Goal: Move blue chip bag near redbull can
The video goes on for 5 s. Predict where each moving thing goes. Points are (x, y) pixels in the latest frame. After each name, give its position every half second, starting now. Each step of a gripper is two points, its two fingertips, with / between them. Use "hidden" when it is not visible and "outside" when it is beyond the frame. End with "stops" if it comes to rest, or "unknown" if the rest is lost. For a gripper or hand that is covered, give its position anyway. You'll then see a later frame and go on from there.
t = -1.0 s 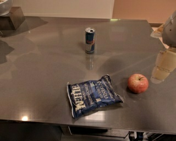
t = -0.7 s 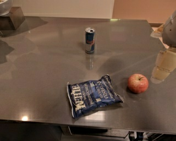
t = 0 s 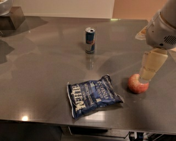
blue chip bag: (93, 96) (93, 96) (93, 96) (93, 96) (93, 97) (92, 97) (87, 92) (84, 81) (86, 66) (93, 60) (97, 59)
robot gripper: (136, 37)/(143, 82) (124, 47)/(132, 90) (111, 56)/(122, 99) (102, 65)/(115, 107) (101, 75)/(112, 106) (102, 84)/(108, 102) (99, 80)/(103, 91) (96, 70)/(99, 75) (97, 56)/(100, 60) (103, 50)/(106, 55) (105, 46)/(110, 55)

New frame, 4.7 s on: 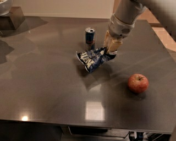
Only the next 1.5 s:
blue chip bag: (96, 58) (98, 59) (99, 59) (100, 60)
robot gripper: (105, 49)/(108, 53) (105, 45)/(111, 56) (104, 40)/(114, 59) (104, 37)/(116, 61)

